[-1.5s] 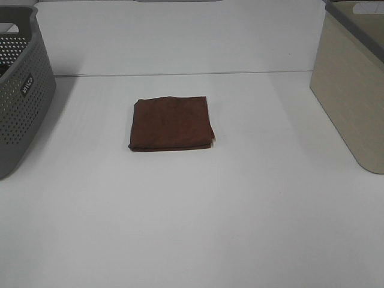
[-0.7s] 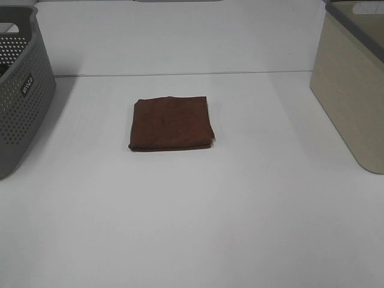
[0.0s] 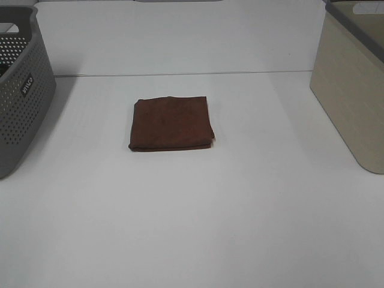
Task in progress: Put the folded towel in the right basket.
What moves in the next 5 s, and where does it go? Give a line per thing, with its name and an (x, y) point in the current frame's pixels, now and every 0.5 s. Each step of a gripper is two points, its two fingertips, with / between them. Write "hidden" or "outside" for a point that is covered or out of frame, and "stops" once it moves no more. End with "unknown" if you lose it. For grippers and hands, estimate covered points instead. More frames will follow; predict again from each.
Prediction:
black robot gripper: outside outside outside outside outside outside outside outside (300, 9)/(341, 16) (226, 60)/(259, 64) (206, 103)/(234, 111)

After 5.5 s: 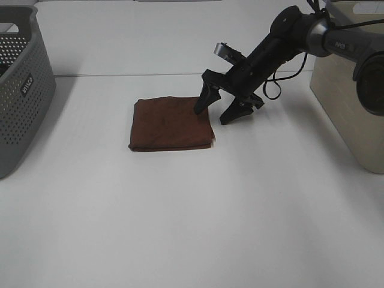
folded brown towel: (172, 124) (167, 124) (176, 112) (219, 42) (295, 26) (372, 11) hidden hidden hidden hidden hidden
black robot gripper: (197, 113)/(223, 124) (188, 123)/(201, 123) (193, 104)/(200, 103) (216, 27)/(221, 26) outside outside outside outside outside outside outside

